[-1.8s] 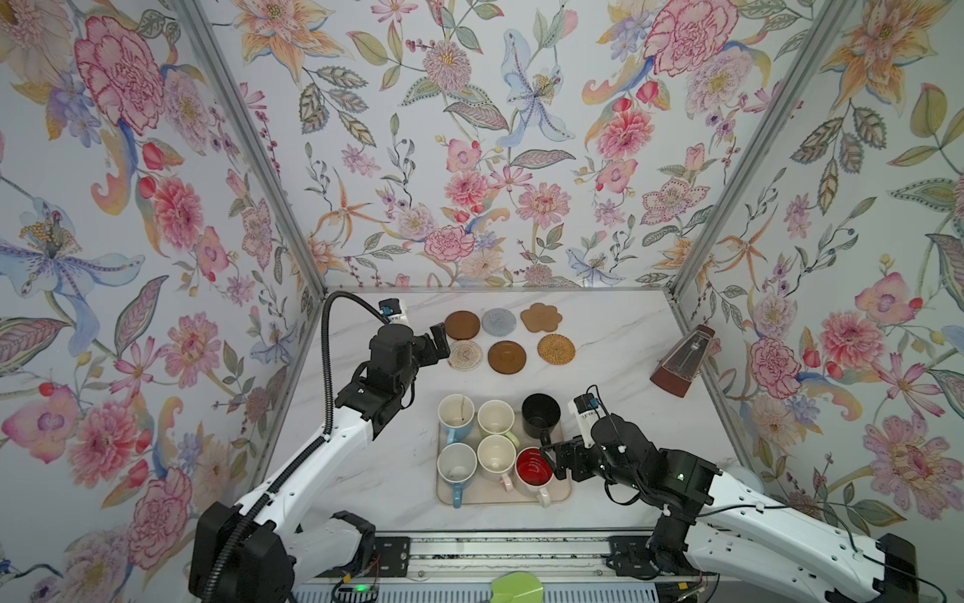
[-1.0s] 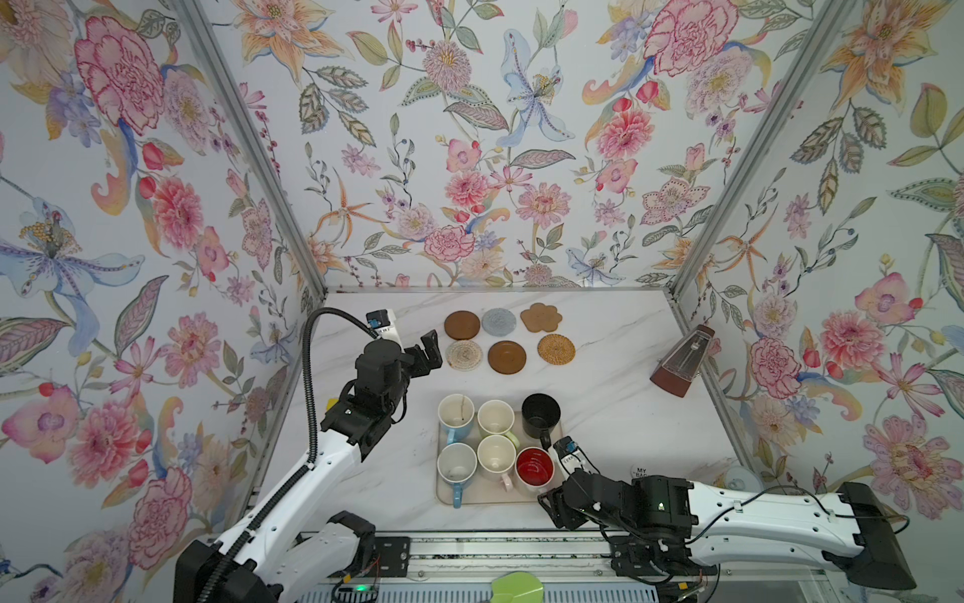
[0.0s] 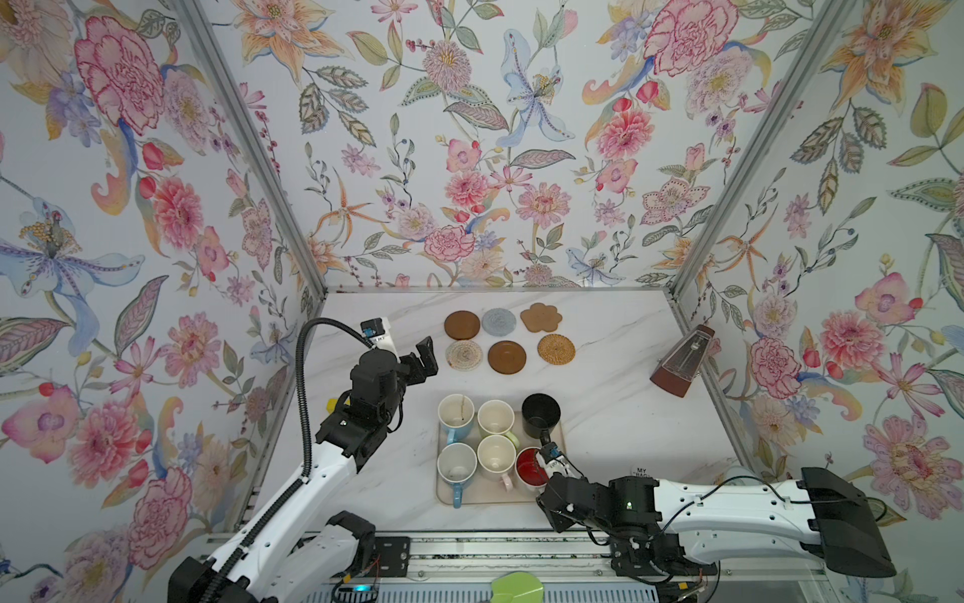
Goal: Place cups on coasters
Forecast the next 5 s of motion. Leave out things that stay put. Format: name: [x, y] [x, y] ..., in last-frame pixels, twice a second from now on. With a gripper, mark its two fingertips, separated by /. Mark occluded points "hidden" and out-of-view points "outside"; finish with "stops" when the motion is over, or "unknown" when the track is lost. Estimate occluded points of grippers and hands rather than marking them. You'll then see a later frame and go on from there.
white mug with red interior: [535, 470] [535, 470] [541, 471] [559, 468] [575, 431] [590, 394] [599, 358] [580, 322] [567, 307] [561, 306] [555, 305]
robot's right gripper: [538, 502]/[552, 494] [540, 500]/[548, 495] [546, 500]/[551, 497] [566, 501]/[571, 498] [579, 487]/[584, 485] [605, 440]/[611, 441] [593, 377]/[598, 378] [574, 332]/[580, 332] [561, 323]/[565, 323] [557, 322]/[562, 322] [551, 320]/[556, 320]

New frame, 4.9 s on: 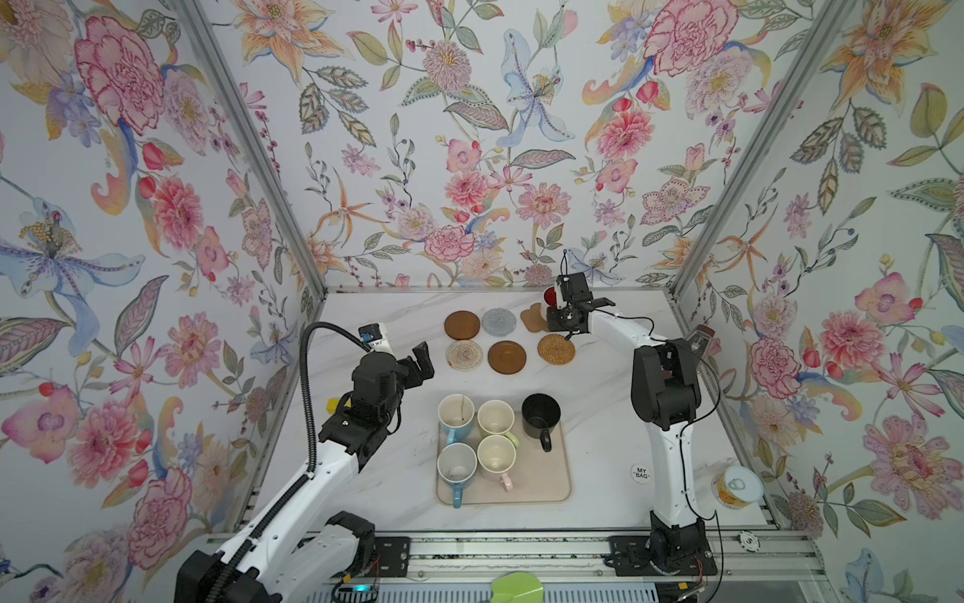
robot's right gripper: [552, 320]/[557, 320] [545, 324]/[550, 323] [544, 317]/[549, 317] [543, 320]/[548, 320] [542, 320]/[548, 320] [535, 319]/[551, 317] [532, 317]/[561, 316] [540, 316]/[573, 318] [561, 346]/[599, 348] [540, 409]/[579, 405] [539, 440]/[565, 437]

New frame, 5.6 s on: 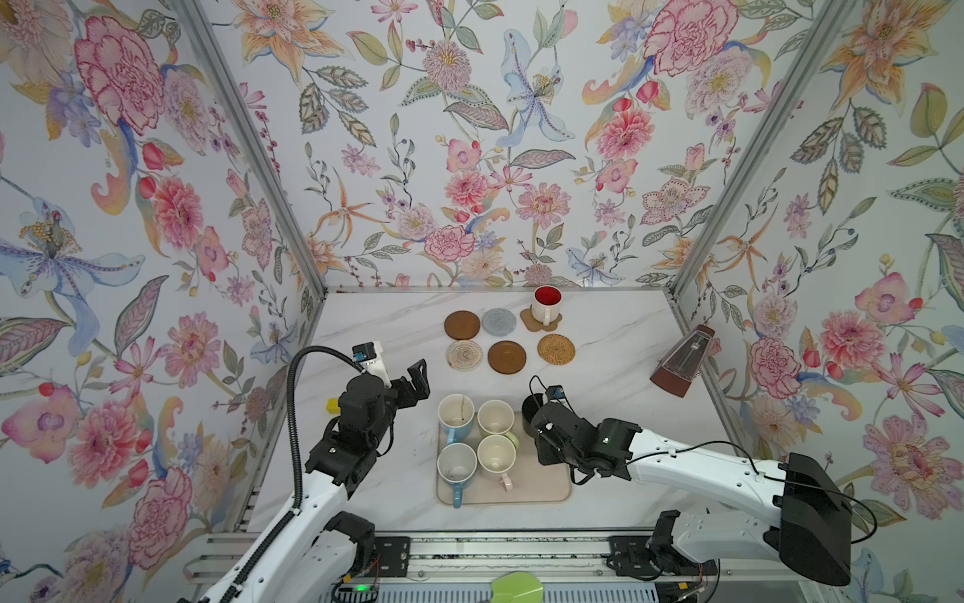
black mug: [541, 416] [541, 416] [541, 416] [541, 416] [541, 416] [541, 415] [543, 401] [545, 363] [532, 337] [524, 312] [522, 301]
robot's right gripper: [536, 442]/[556, 439] [538, 441]/[553, 439] [540, 441]/[550, 439] [541, 441]/[547, 440] [541, 441]/[546, 440] [542, 441]/[547, 440] [545, 429]/[550, 428] [549, 389]/[555, 388] [531, 358]/[536, 357] [524, 332]/[529, 331] [519, 319]/[524, 318]

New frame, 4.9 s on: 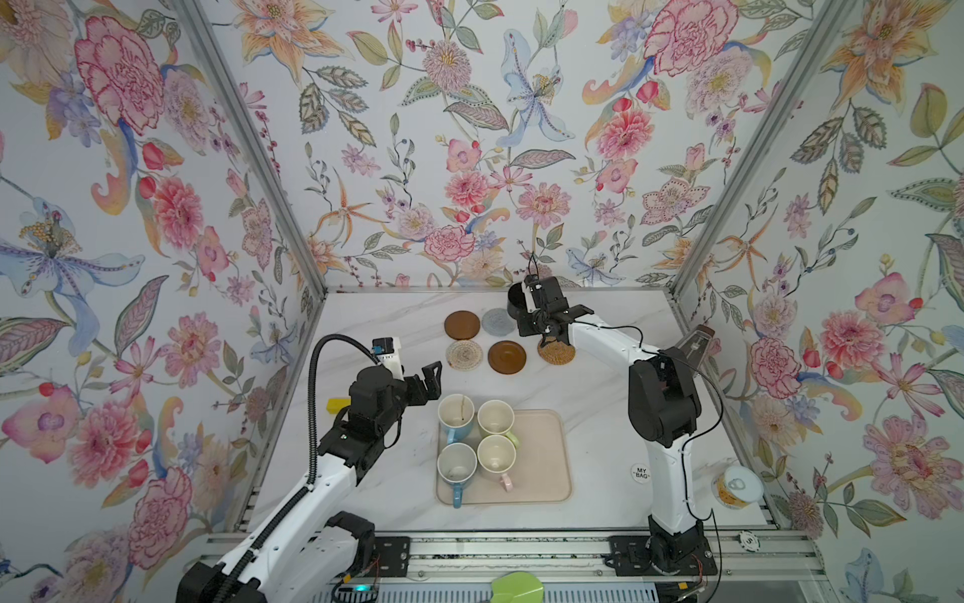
black mug: [523, 301] [516, 300] [508, 301] [502, 305] stops
robot's right gripper: [521, 320]/[525, 319] [515, 319]/[519, 318] [505, 320]/[510, 319] [502, 321]/[507, 320] [501, 324]/[505, 324] [501, 324]/[505, 323] [501, 322]/[505, 321] [501, 324]/[506, 323] [498, 318]/[507, 316] [494, 319]/[514, 314] [492, 316]/[523, 309]

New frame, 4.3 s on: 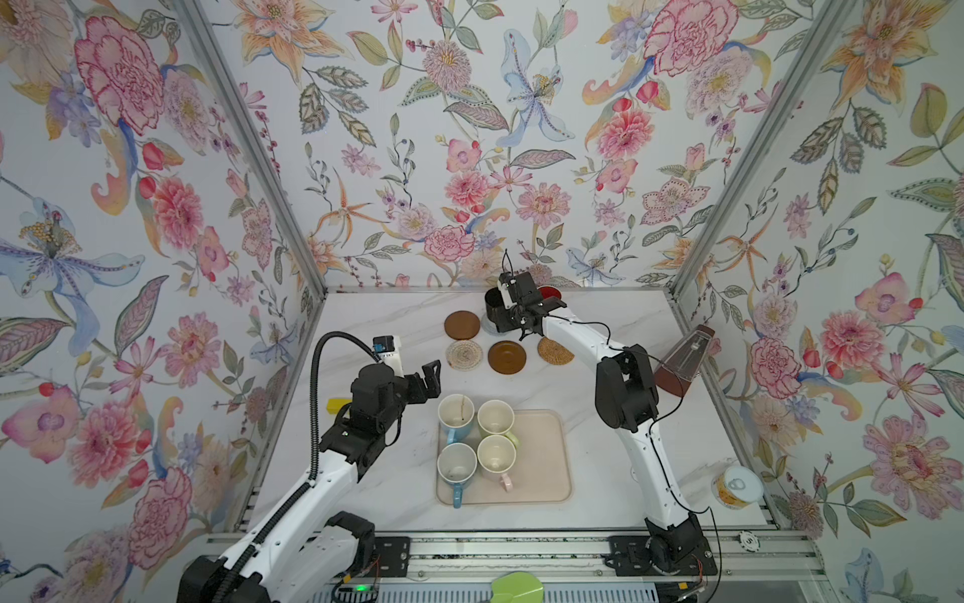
robot's left gripper: [402, 366]/[439, 363] [398, 366]/[436, 363] [397, 367]/[434, 363] [393, 374]/[431, 366] [406, 414]/[443, 407] [419, 441]/[456, 439] [431, 477]/[468, 479] [436, 493]/[467, 495] [447, 498]/[470, 499] [448, 499]/[470, 499] [453, 493]/[468, 492]
robot's right gripper: [494, 319]/[512, 314] [493, 320]/[518, 313] [497, 311]/[530, 304] [509, 301]/[544, 296] [514, 307]/[549, 302] [524, 309]/[560, 305] [527, 310]/[563, 307] [529, 312]/[565, 310] [534, 312]/[570, 311] stops

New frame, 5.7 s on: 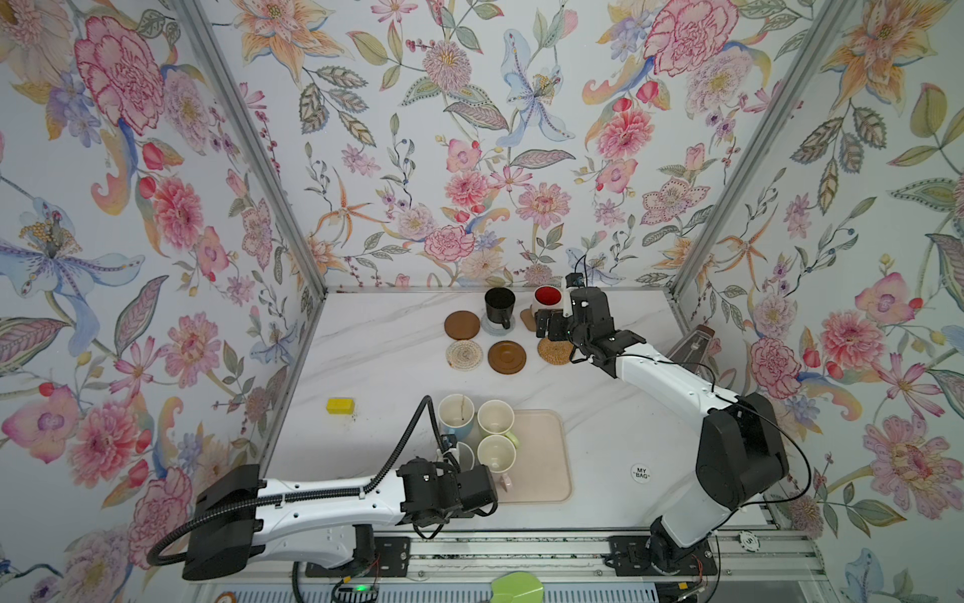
white-lined mug with blue handle: [455, 466] [444, 467] [424, 462] [409, 450] [402, 419] [405, 380] [415, 339] [431, 314] [441, 306] [448, 303] [453, 303]
robot's left gripper: [453, 495]/[461, 495] [441, 498]/[448, 498] [419, 494]/[427, 494] [407, 480]/[415, 479] [400, 452]/[407, 451] [403, 411]/[410, 410] [410, 364]/[417, 363] [426, 341]/[433, 341] [440, 329]/[446, 329] [447, 326]/[452, 326] [450, 326]/[455, 326]
robot's right gripper: [536, 315]/[572, 314] [536, 315]/[572, 314] [536, 315]/[572, 314] [536, 315]/[572, 314] [536, 315]/[572, 314] [539, 311]/[575, 310] [540, 311]/[576, 310] [545, 314]/[581, 314] [551, 319]/[587, 319] [555, 319]/[591, 319] [562, 321]/[598, 322]

